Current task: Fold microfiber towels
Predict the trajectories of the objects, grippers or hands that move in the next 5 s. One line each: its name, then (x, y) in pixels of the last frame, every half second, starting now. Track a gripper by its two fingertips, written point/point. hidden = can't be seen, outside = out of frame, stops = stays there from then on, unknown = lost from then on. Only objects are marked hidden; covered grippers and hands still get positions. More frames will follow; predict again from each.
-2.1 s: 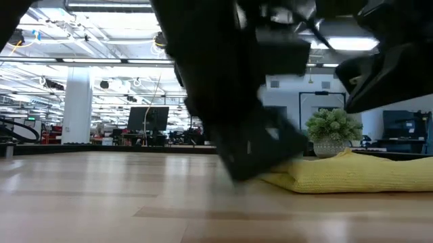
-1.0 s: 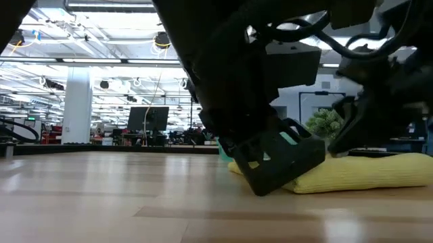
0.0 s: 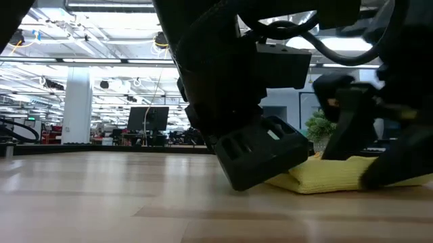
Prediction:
yellow microfiber towel: (336, 172) (350, 165) (365, 158) (371, 168) (376, 177) (379, 183) (377, 183) (371, 183) (370, 183) (366, 181) (360, 173)
robot's left gripper: (239, 167)/(239, 167) (232, 138)/(232, 138) (240, 176)/(240, 176) (239, 179)/(239, 179) (224, 152)/(224, 152) (306, 151)/(306, 151) (293, 183)/(293, 183) (278, 185)/(278, 185) (278, 185)/(278, 185) (293, 152)/(293, 152) (274, 184)/(274, 184)
robot's right gripper: (371, 179)/(327, 161) (368, 185)/(359, 182) outside outside outside outside outside outside outside outside outside

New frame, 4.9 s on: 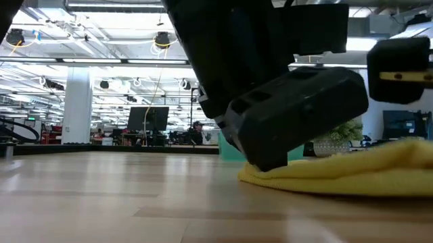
yellow microfiber towel: (359, 173) (368, 175) (377, 177) (385, 178) (393, 177) (401, 176) (406, 177) (387, 175) (388, 173) (389, 173) (375, 184)
robot's left gripper: (270, 184)/(270, 184) (289, 114)/(289, 114) (246, 173)/(246, 173) (327, 190)/(327, 190) (325, 109)/(325, 109) (288, 199)/(288, 199) (312, 206)/(312, 206) (317, 166)/(317, 166) (308, 84)/(308, 84) (353, 83)/(353, 83) (326, 176)/(326, 176)
robot's right gripper: outside outside outside outside (427, 80)/(423, 81) (418, 37)/(416, 39) (419, 125)/(416, 126) (357, 168)/(354, 168) (361, 153)/(342, 158) (400, 72)/(367, 86) outside

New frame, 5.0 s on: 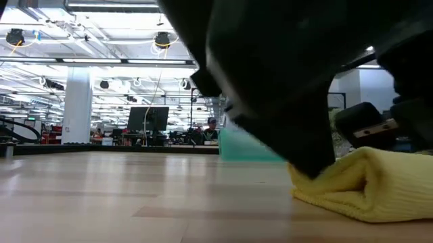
yellow microfiber towel: (375, 184) (371, 183) (367, 181) (369, 180) (373, 180) (373, 180) (374, 179) (375, 177) (377, 176) (380, 176) (377, 160)
robot's left gripper: (326, 176)/(326, 176) (364, 87)/(364, 87) (317, 178)/(317, 178) (322, 150)/(322, 150) (296, 86)/(296, 86) (285, 81)/(285, 81) (282, 92)/(282, 92) (319, 102)/(319, 102) (333, 95)/(333, 95) (328, 94)/(328, 94) (324, 95)/(324, 95)
robot's right gripper: outside outside (374, 131)/(331, 144) (373, 166)/(327, 181) (405, 122)/(358, 141) (417, 178)/(372, 185) outside/(406, 124) outside outside/(414, 111) (385, 140)/(335, 147) (425, 190)/(363, 188)

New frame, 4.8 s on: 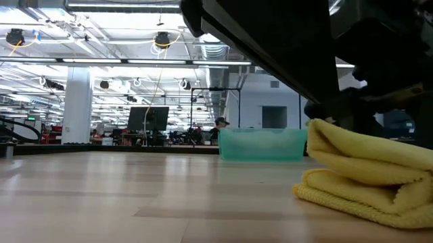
yellow microfiber towel: (382, 175) (370, 137) (357, 98) (319, 95) (264, 116) (258, 132) (261, 136) (260, 133) (263, 134) (267, 137) (269, 135)
robot's left gripper: (325, 95)/(325, 95) (314, 99)/(314, 99) (145, 63)/(145, 63) (158, 65)/(158, 65) (156, 71)/(156, 71) stops
robot's right gripper: (426, 164)/(353, 170) (402, 202)/(386, 201) (357, 132)/(354, 131) (284, 71)/(283, 71) (253, 109)/(253, 109) (252, 133)/(252, 134) (255, 137)/(254, 138) (261, 115)/(257, 119) (244, 132)/(244, 132) (248, 137)/(248, 138) (252, 131)/(252, 132)

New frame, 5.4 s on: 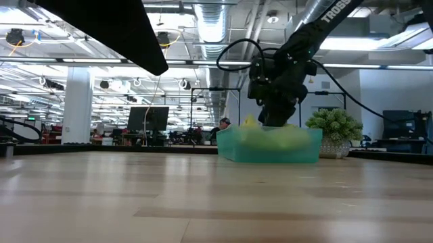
yellow microfiber towel: (274, 137) (274, 137) (274, 138) (274, 139) (280, 141) (283, 142) (283, 146) (279, 146) (278, 145) (274, 144) (274, 144)
robot's right gripper: (265, 138)/(265, 138) (261, 119)/(261, 120) (250, 145)/(249, 146) (259, 106)/(259, 107) (288, 140)/(287, 140) (282, 123)/(282, 123) (257, 138)/(257, 138) (252, 132)/(251, 133) (243, 113)/(243, 113) (231, 149)/(231, 149) (250, 103)/(250, 104)

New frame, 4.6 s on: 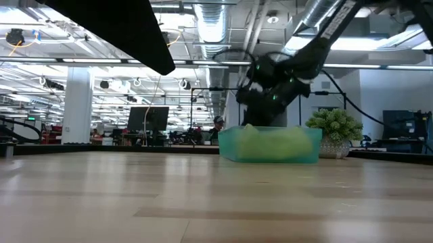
robot's left gripper: (167, 70)/(167, 70) (168, 70)/(168, 70) (174, 68)/(174, 68) (210, 17)/(210, 17) outside outside (359, 58)/(359, 58) (266, 43)/(266, 43) (169, 17)/(169, 17) (128, 14)/(128, 14) (112, 34)/(112, 34)
robot's right gripper: (232, 145)/(232, 145) (257, 107)/(257, 108) (268, 134)/(268, 134) (319, 62)/(318, 63) (414, 36)/(412, 37) outside (363, 60)/(362, 60) (349, 50)/(349, 50) (345, 54)/(344, 55) (343, 55)/(342, 56) (341, 67)/(340, 68)

